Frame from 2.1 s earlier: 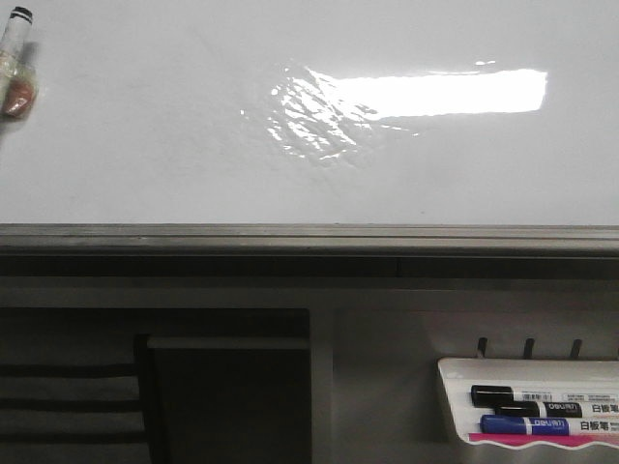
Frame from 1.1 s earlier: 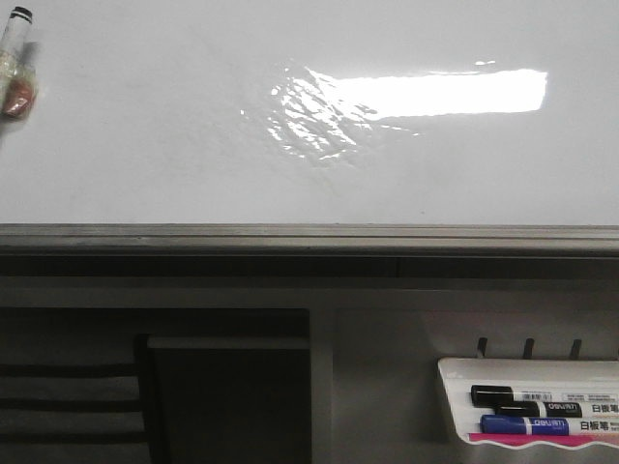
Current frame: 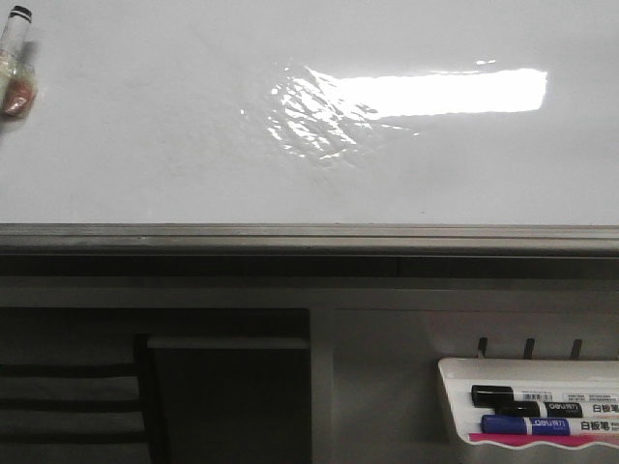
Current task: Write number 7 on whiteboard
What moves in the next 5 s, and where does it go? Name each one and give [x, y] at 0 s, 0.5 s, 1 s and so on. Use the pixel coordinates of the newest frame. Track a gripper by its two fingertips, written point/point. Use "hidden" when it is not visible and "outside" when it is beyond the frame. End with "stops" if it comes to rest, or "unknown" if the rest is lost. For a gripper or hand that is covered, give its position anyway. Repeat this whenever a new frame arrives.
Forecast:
black whiteboard marker with taped red magnet: [4, 77] [4, 77] [4, 77] [4, 77] [4, 77] [4, 77] [3, 76] [4, 76] [6, 76] [52, 87] [110, 100]
left gripper: outside outside outside outside outside outside [48, 135]/[0, 120] [35, 129]/[0, 117] [22, 122]/[0, 115] [53, 137]/[36, 124] [96, 157]/[81, 136]

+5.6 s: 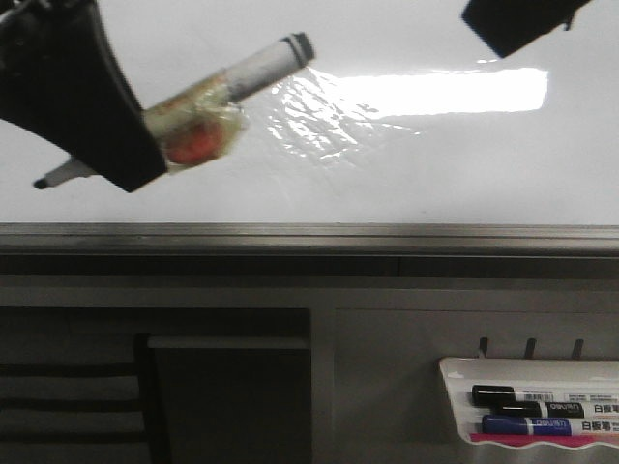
black whiteboard marker with taped red magnet: [180, 115] [218, 106] [255, 97] [293, 88] [297, 88] [352, 82] [486, 55] [568, 21] hidden [388, 54] [428, 60]
left gripper: [147, 181]/[135, 150] [185, 171]/[173, 141] [223, 162]/[210, 132] [261, 153]/[248, 124] [264, 151]/[250, 123] [269, 151]/[261, 112] [276, 152]/[276, 95] outside outside [10, 19]/[0, 9] [12, 22]/[0, 11]
right gripper: [483, 39]/[503, 19] [437, 53]/[453, 32] [391, 66]/[404, 44] [345, 80]/[354, 56] [347, 81]/[356, 56] [397, 75]/[405, 49] [527, 45]/[531, 25] [613, 12]/[615, 0] outside [404, 42]/[427, 49] [446, 46]/[471, 52]

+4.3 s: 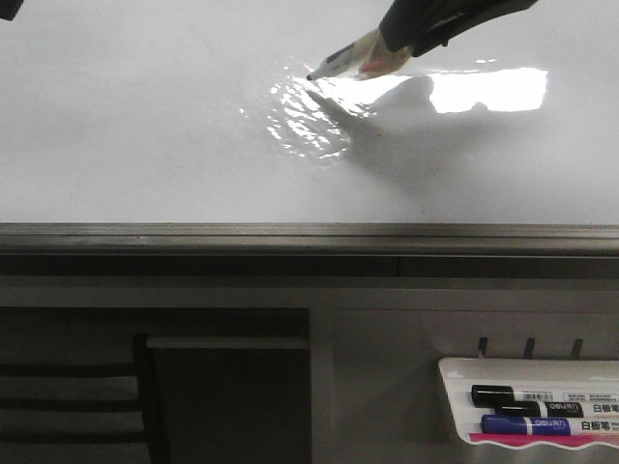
black whiteboard marker with taped red magnet: [371, 51] [412, 57] [429, 132] [432, 122] [436, 60] [445, 66] [443, 65] [441, 66] [442, 68] [441, 67] [258, 31]
left gripper: [10, 18]/[0, 8] [11, 21]/[0, 10] [15, 22]/[1, 12] [92, 46]/[78, 33] [254, 90]/[242, 70] [358, 128]/[351, 98] [380, 131]/[371, 96] [399, 126]/[388, 89] [401, 136]/[388, 93] [402, 141]/[387, 96] [235, 88]/[223, 54]
right gripper: [387, 41]/[410, 48] [429, 44]/[454, 51] [447, 117]/[473, 122] [463, 106]/[480, 100] [484, 43]/[483, 18] [496, 54]/[485, 19] [495, 53]/[483, 17] [496, 53]/[483, 18] [498, 54]/[483, 19] [496, 52]/[481, 17] outside

